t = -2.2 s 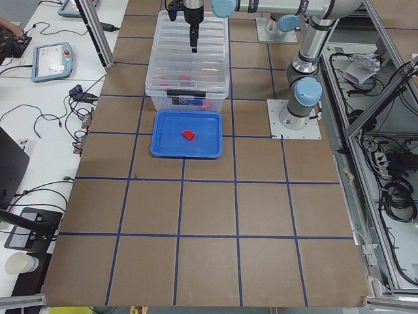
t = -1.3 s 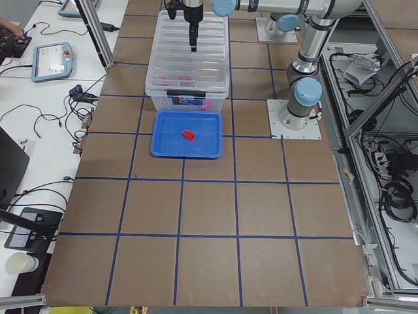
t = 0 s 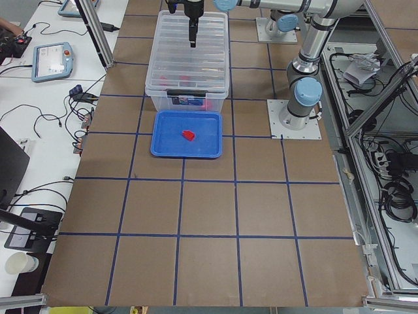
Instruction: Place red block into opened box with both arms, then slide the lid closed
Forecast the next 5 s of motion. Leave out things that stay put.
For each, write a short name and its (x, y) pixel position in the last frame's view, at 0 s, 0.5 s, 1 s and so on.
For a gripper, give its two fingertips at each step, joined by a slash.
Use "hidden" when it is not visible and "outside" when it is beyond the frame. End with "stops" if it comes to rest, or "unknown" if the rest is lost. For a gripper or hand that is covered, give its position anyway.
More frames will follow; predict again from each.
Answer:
red block: (189, 135) (189, 135) (189, 135) (189, 135) (189, 135) (189, 135) (189, 135) (186, 131) (181, 124) (182, 106) (184, 87)
clear ribbed plastic lid: (189, 50) (190, 45) (190, 41) (190, 35) (191, 28) (192, 23) stops
black two-finger gripper: (193, 47)/(193, 44) (190, 65)/(191, 62) (188, 83)/(189, 79) (184, 102)/(186, 98) (179, 122)/(182, 118) (178, 136)/(181, 132) (184, 139)/(187, 134) (183, 136)/(186, 131) (179, 129)/(182, 124) (181, 109)/(184, 105) (184, 89)/(186, 85)

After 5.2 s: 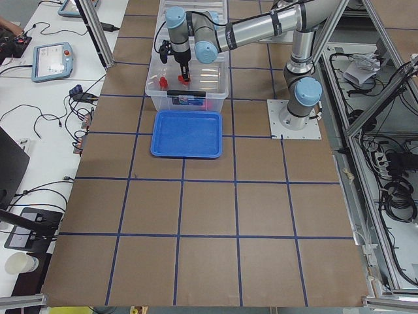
red block: (185, 79) (185, 84) (184, 89) (185, 92) hidden hidden hidden hidden hidden hidden hidden
clear ribbed plastic lid: (192, 23) (192, 23) (192, 23) (192, 23) (192, 23) (192, 23) (192, 23) (192, 23) (192, 24) (191, 32) (190, 39)
black two-finger gripper: (185, 81)/(187, 77) (185, 86)/(186, 82) (185, 91)/(186, 87) (185, 94)/(187, 90) (184, 95)/(186, 91) (184, 84)/(185, 80) (183, 67)/(184, 64) (186, 54)/(187, 51) (189, 48)/(190, 46) (191, 48)/(192, 45) (192, 47)/(192, 45)

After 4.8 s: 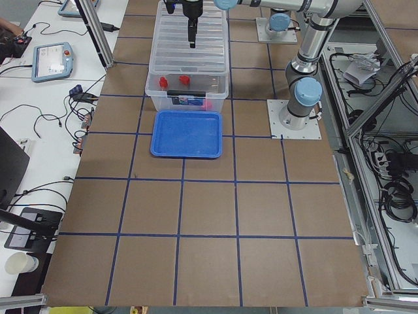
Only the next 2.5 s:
clear ribbed plastic lid: (191, 35) (190, 43) (190, 47) stops

